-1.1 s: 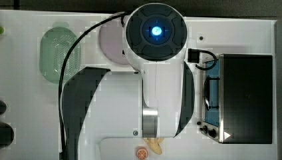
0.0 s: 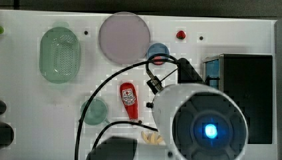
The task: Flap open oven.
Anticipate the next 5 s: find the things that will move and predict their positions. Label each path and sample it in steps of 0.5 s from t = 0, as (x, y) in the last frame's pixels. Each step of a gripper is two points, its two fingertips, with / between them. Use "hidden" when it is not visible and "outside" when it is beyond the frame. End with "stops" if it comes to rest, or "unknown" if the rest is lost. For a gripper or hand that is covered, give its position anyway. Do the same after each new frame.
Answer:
oven door with blue panel and black handle: (211, 92) (211, 92) (211, 92) (211, 92) (211, 92) (211, 92) (210, 92) (206, 92) (195, 92) (188, 91) (187, 91)
gripper: (169, 107)/(159, 93) (174, 109)/(167, 101) (207, 101)/(199, 97) (225, 102)/(217, 100) (219, 101)/(213, 100) (221, 96)/(214, 95) (219, 95)/(212, 95) (208, 93)/(201, 93) (188, 90)/(182, 91) (173, 95)/(167, 96) (171, 95)/(166, 95)

